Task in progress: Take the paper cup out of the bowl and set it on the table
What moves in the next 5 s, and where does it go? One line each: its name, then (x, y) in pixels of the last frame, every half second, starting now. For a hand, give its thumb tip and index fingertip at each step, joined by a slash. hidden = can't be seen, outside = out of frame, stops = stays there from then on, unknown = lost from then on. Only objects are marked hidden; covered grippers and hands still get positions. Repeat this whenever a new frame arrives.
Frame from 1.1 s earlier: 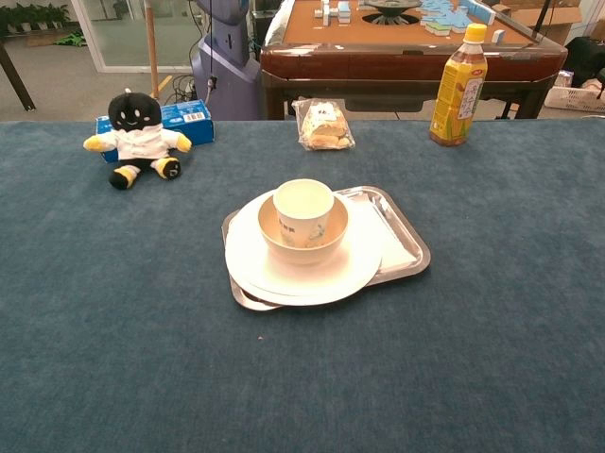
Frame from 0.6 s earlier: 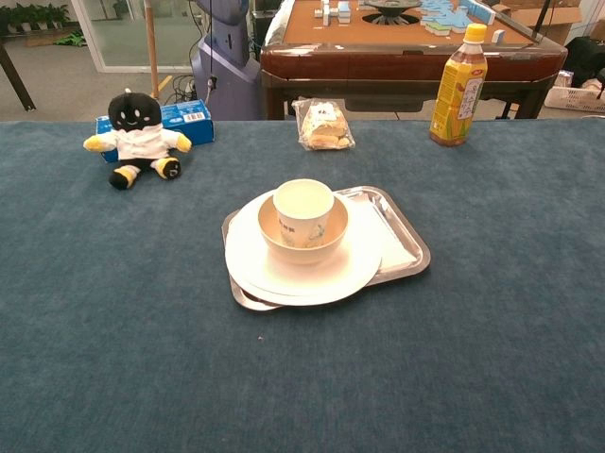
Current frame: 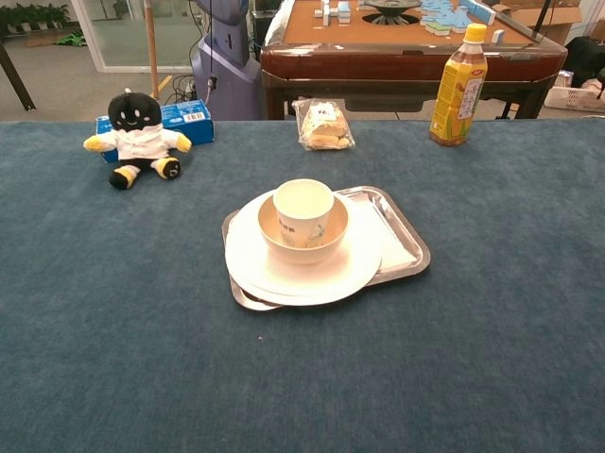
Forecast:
white floral paper cup: (303, 216) (303, 216) (303, 216) (303, 216) (303, 216) (303, 216) (302, 214) (308, 210) (309, 198) (322, 155) (374, 133)
five-fingered robot hand: outside (516, 173)/(501, 133) (422, 166)/(412, 143) (378, 187)/(367, 163) (351, 212)/(333, 179) (329, 220)/(315, 193) (312, 222)/(306, 203) (309, 223)/(312, 207) (304, 217)/(316, 203) (316, 176)/(326, 163) (367, 152)/(377, 139)

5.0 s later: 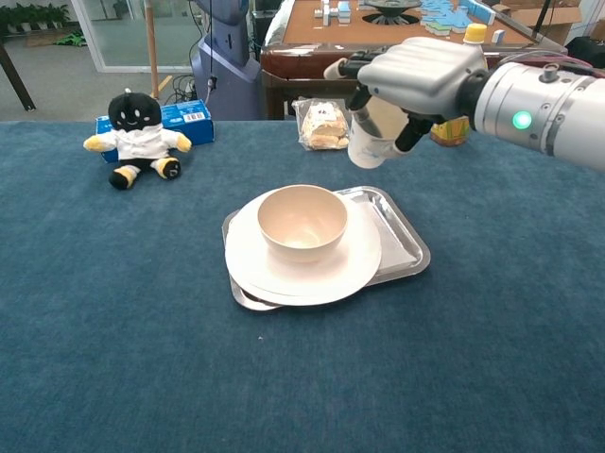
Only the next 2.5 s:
white floral paper cup: (377, 131) (427, 153) (438, 178) (447, 196) (462, 205) (466, 206)
five-fingered robot hand: (371, 151)/(381, 138) (421, 169)/(431, 157) (431, 192)/(442, 181) (433, 209)/(437, 191) (444, 207)/(439, 182) (491, 176)/(486, 144)

